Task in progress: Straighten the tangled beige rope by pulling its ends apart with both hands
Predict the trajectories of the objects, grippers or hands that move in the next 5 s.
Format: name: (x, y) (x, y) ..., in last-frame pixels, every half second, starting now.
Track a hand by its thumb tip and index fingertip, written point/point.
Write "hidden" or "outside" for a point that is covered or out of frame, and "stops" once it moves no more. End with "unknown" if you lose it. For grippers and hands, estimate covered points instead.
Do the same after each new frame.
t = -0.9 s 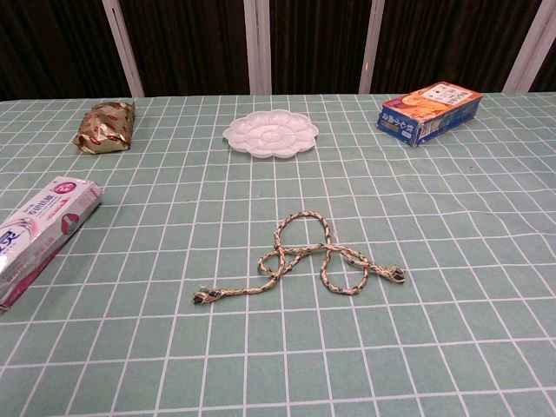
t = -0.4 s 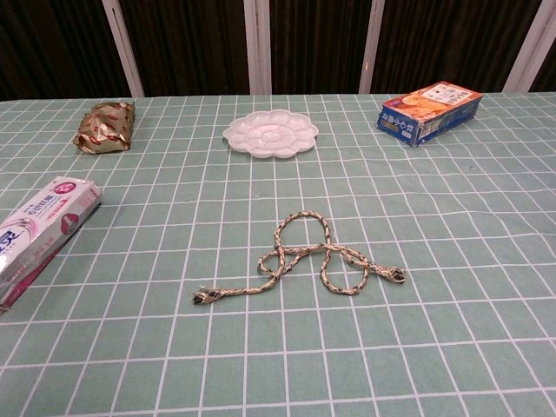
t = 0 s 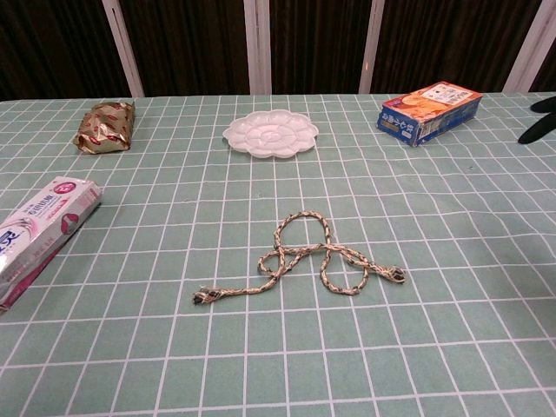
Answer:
beige braided rope: (304, 260) (304, 260) (304, 260) (304, 260) (307, 259) (314, 257) (324, 256) (334, 256) (338, 256) stops
left robot hand: outside outside outside outside outside outside (88, 244)/(110, 202) (161, 273)/(175, 238) (212, 293)/(221, 261) (235, 300)/(240, 281) (237, 301)/(240, 291)
right robot hand: (554, 178)/(520, 142) (436, 243)/(423, 214) (391, 271)/(386, 247) (379, 279)/(377, 260) (387, 273)/(388, 262) (400, 255)/(405, 249) (417, 236)/(422, 230) (428, 228)/(433, 222) (431, 225)/(436, 219) (433, 222)/(438, 215) (434, 221)/(439, 214)

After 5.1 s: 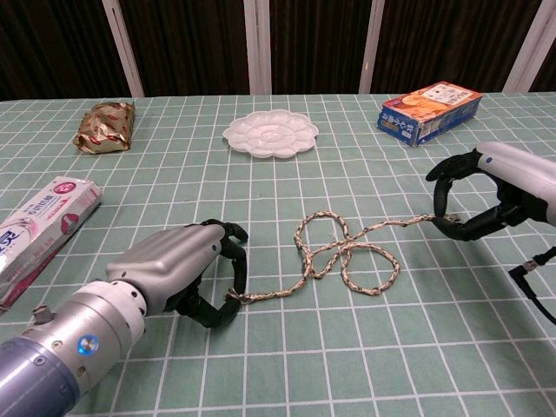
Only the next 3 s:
beige braided rope: (342, 255) (342, 244) (315, 230) (282, 213) (285, 198) (298, 215) (321, 232)
left robot hand: (237, 301)/(239, 292) (200, 268)/(202, 260) (77, 177)/(80, 169) (10, 151)/(12, 142) (10, 170)/(12, 161) (25, 195)/(31, 180) (30, 225)/(51, 178)
right robot hand: (434, 221)/(440, 214) (461, 201)/(467, 195) outside outside outside outside outside

